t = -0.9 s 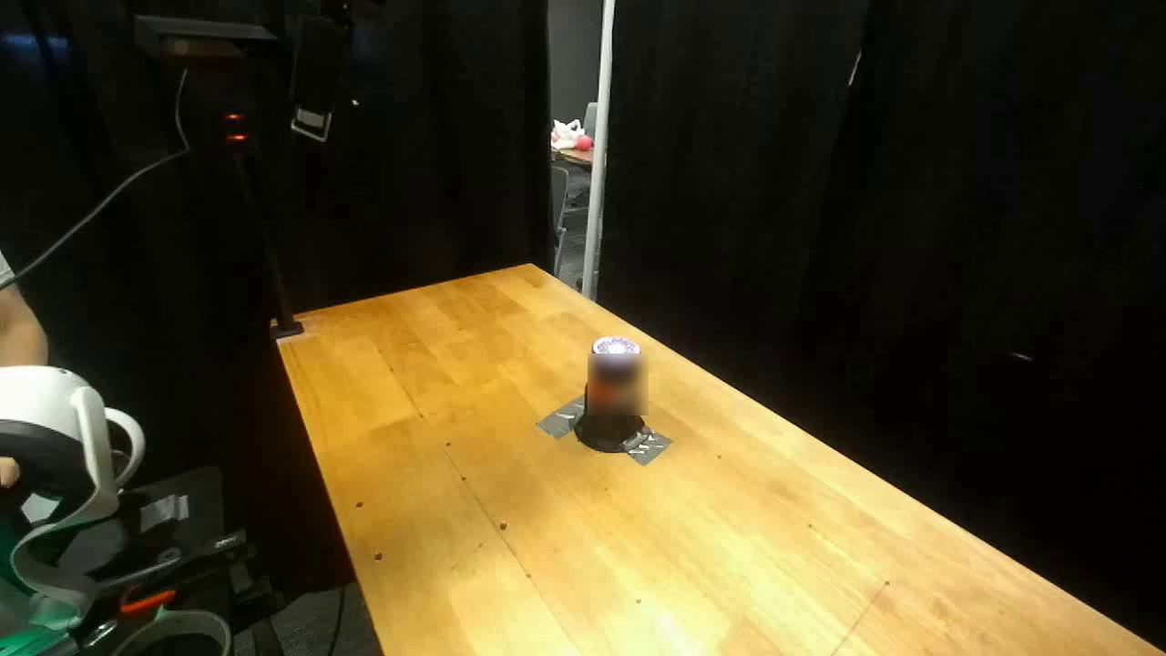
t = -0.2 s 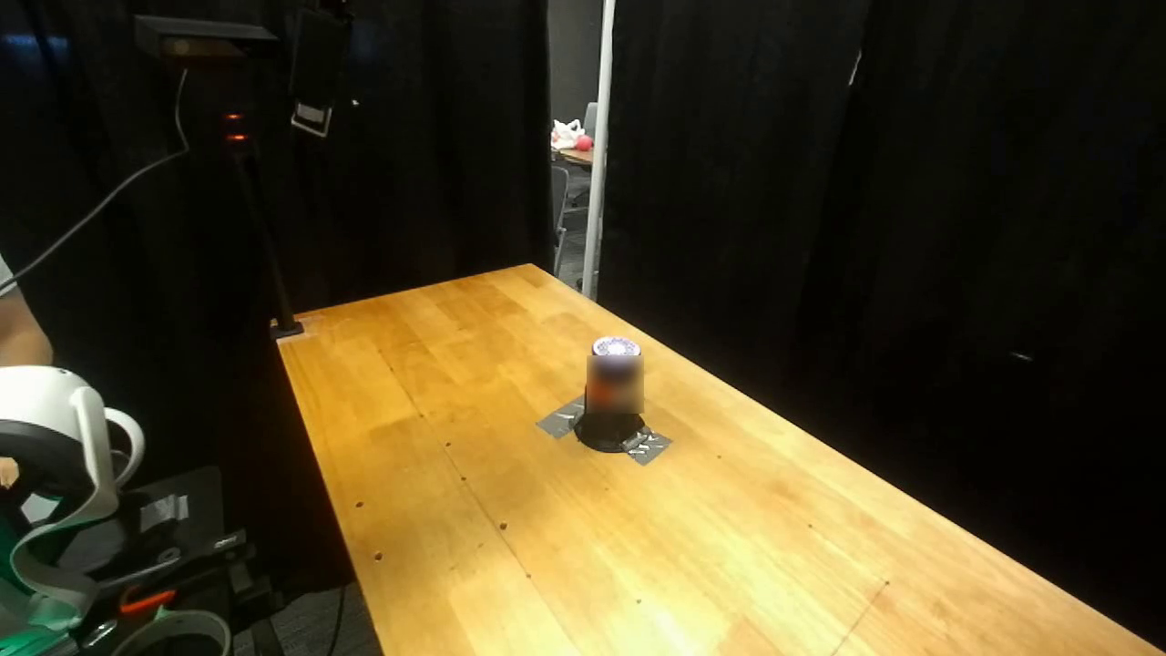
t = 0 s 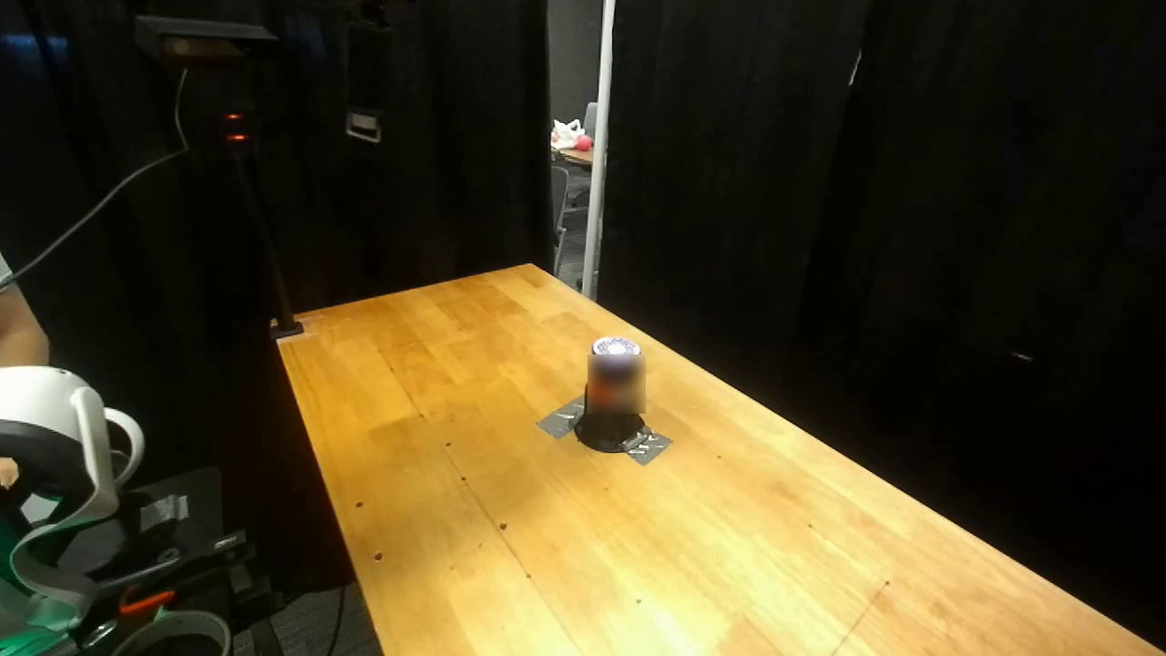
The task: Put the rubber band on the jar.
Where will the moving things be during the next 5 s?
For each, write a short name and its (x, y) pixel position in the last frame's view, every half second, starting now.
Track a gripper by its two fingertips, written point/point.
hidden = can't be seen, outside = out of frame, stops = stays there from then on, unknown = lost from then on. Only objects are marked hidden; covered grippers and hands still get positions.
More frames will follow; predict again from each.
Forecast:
thin tan rubber band: (364, 128) (542, 166) (638, 248) (650, 315) (640, 342) (632, 353) (631, 358) stops
gripper: (369, 151)/(369, 115) (559, 192)/(537, 162) (653, 272)/(628, 243) (666, 343)/(643, 313) (649, 367)/(628, 336) (640, 376)/(621, 344) (638, 383)/(620, 350) stops

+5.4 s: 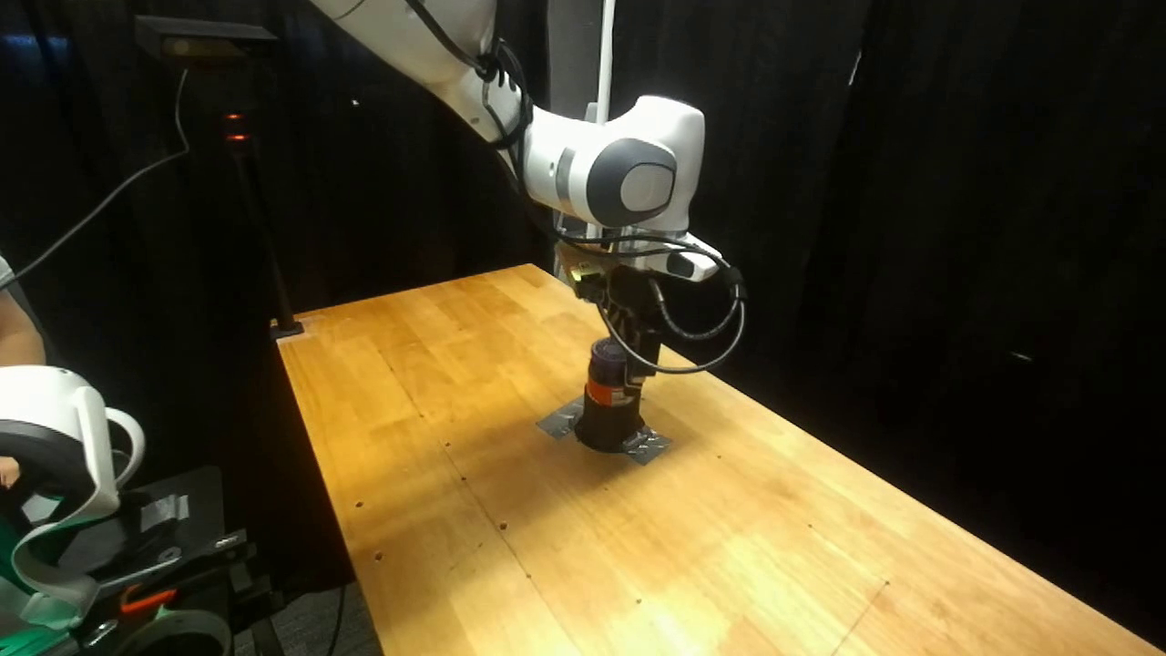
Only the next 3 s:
thin tan rubber band: (629, 366) (620, 368) (613, 378) (609, 385) (603, 384) (612, 374) (612, 374)
gripper: (631, 394)/(615, 360) (621, 393)/(605, 359) (605, 397)/(591, 360) (592, 406)/(579, 364) (582, 400)/(575, 372) (563, 378)/(563, 377) (556, 358)/(556, 358)

